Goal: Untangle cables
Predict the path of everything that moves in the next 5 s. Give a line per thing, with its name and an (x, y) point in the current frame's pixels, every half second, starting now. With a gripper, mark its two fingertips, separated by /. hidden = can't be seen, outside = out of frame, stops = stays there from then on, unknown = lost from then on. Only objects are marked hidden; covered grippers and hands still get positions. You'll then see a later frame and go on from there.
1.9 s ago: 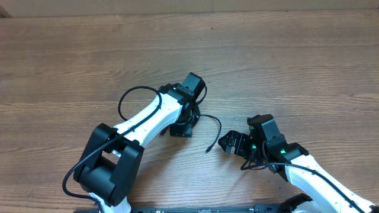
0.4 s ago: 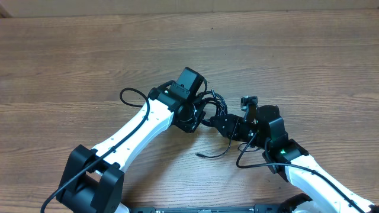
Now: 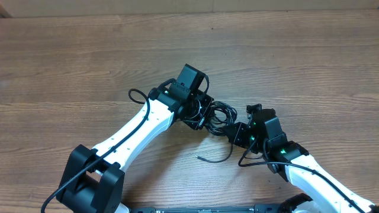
tangled black cables: (220, 122) (231, 124) (226, 123) (225, 124) (224, 126) (219, 115) (219, 112) (208, 118) (198, 125) (196, 129) (202, 132)
robot's left gripper: (214, 115)/(214, 115) (196, 114)/(203, 105) (200, 130)/(213, 118) (209, 136)/(219, 118) (213, 132)/(217, 125) (208, 117)/(208, 117) (211, 112)/(211, 112) (192, 120)/(192, 120) (190, 120)/(191, 120) (183, 128)/(183, 128) (191, 131)/(191, 131)
robot's right gripper: (227, 130)/(227, 130) (237, 131)/(237, 131) (230, 128)/(230, 128) (230, 128)/(230, 129) (230, 130)/(230, 130) (238, 133)/(238, 134) (221, 132)/(227, 135) (213, 130)/(220, 136) (207, 125)/(214, 132) (205, 139)/(215, 148) (202, 134)/(211, 143)

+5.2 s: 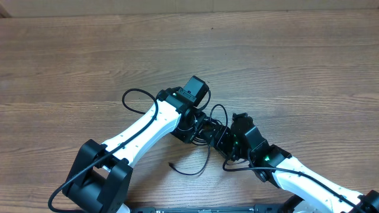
tangled black cables: (205, 134) (209, 134) (212, 139) (213, 142) (213, 142) (211, 143) (208, 142) (208, 139) (208, 137) (207, 139) (205, 141)
robot's left gripper: (195, 133)/(196, 133) (198, 135)/(199, 134) (187, 136)/(199, 119) (198, 149)/(210, 137) (198, 151)/(208, 138) (201, 142)/(201, 142) (199, 136)/(199, 135) (198, 131)/(200, 126) (197, 138)/(201, 130) (200, 129)/(200, 129) (197, 140)/(197, 140)
robot's right gripper: (203, 134)/(212, 141) (214, 138)/(214, 138) (219, 145)/(219, 145) (219, 145)/(219, 146) (219, 145)/(220, 146) (218, 148)/(219, 148) (212, 151)/(223, 158) (209, 149)/(221, 156) (208, 147)/(222, 155) (210, 146)/(224, 153) (209, 141)/(222, 151)

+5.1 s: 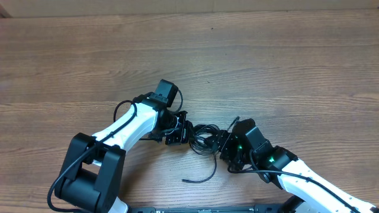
tangled black cables: (204, 141) (206, 136) (209, 131) (222, 125) (232, 124) (228, 123) (226, 124) (226, 126) (229, 127) (223, 128) (205, 130)
robot's left gripper: (196, 139)/(196, 139) (199, 137)/(199, 137) (204, 133)/(204, 133) (173, 107)/(173, 107) (165, 106)/(167, 95) (204, 136)/(213, 107) (223, 122)/(225, 97) (219, 112)/(219, 112) (188, 85)/(188, 85) (146, 106)/(153, 100) (155, 111)/(175, 98)
robot's right gripper: (206, 143)/(220, 155) (207, 138)/(216, 151) (214, 139)/(214, 139) (235, 137)/(235, 137) (244, 122)/(244, 122) (240, 126)/(240, 126) (239, 127)/(239, 127) (235, 128)/(235, 128) (262, 135)/(262, 135) (257, 138)/(258, 138) (213, 122)/(213, 122)

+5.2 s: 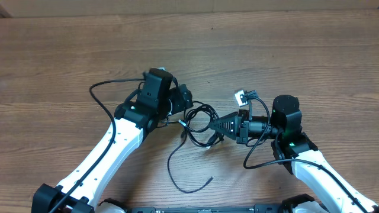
tangled black cables: (198, 131) (202, 134) (206, 137) (208, 140) (204, 139) (197, 135) (190, 131) (200, 119) (204, 123) (208, 126) (207, 134)
robot's left gripper: (170, 103)/(191, 95) (166, 107)/(190, 102) (152, 118)/(178, 105) (155, 120)/(180, 106) (143, 124)/(166, 107) (136, 124)/(159, 107) (140, 123)/(162, 107) (143, 128)/(166, 112) (168, 132)/(183, 109) (153, 137)/(162, 114) (138, 136)/(148, 110)
robot's right gripper: (211, 124)/(211, 124) (210, 126)/(210, 126) (212, 123)/(215, 123) (216, 122)/(228, 124) (196, 136)/(216, 126) (198, 130)/(202, 128) (174, 116)/(174, 116) (199, 92)/(199, 92) (199, 89)/(199, 89) (193, 90)/(193, 90) (199, 127)/(213, 112)

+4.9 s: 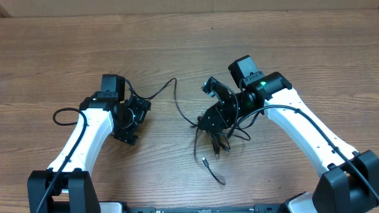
tangled black cables: (211, 129) (201, 143) (200, 146) (198, 148) (197, 151) (199, 128) (194, 115) (190, 122) (186, 125) (180, 118) (172, 113)
robot's left gripper: (138, 136)/(148, 110) (136, 136)/(147, 110) (135, 136)/(147, 111) (134, 137)/(146, 112) (133, 138)/(146, 113) (149, 124)/(167, 107) (164, 117)/(178, 102) (182, 121)/(196, 113) (178, 121)/(181, 120) (175, 114)/(175, 114) (169, 99)/(169, 99)
robot's right gripper: (200, 127)/(209, 118) (195, 102)/(219, 104) (190, 115)/(204, 128) (189, 112)/(196, 123) (190, 128)/(194, 133) (189, 108)/(189, 108) (193, 96)/(193, 96) (188, 103)/(188, 103) (183, 108)/(206, 106) (207, 119)/(236, 122) (202, 114)/(228, 124)

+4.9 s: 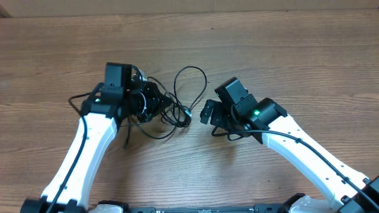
tangled black cables: (174, 112) (164, 117) (168, 115) (171, 112) (180, 113) (190, 120) (194, 124) (187, 116) (178, 104) (183, 97) (191, 95)
robot's left gripper: (171, 101)/(171, 101) (157, 106)/(157, 106) (157, 107)/(157, 107) (156, 117)/(161, 101) (159, 131)/(171, 114) (187, 114)/(205, 106) (175, 128)/(192, 120) (188, 123)/(189, 122) (168, 102)/(168, 102) (178, 97)/(179, 97) (192, 102)/(193, 102)
robot's right gripper: (203, 115)/(230, 124) (176, 128)/(201, 124) (170, 119)/(178, 114) (175, 110)/(175, 110) (196, 100)/(196, 100) (201, 86)/(201, 86) (222, 89)/(228, 91) (229, 100)/(237, 103) (209, 110)/(219, 111) (198, 114)/(207, 114) (208, 102)/(219, 106)

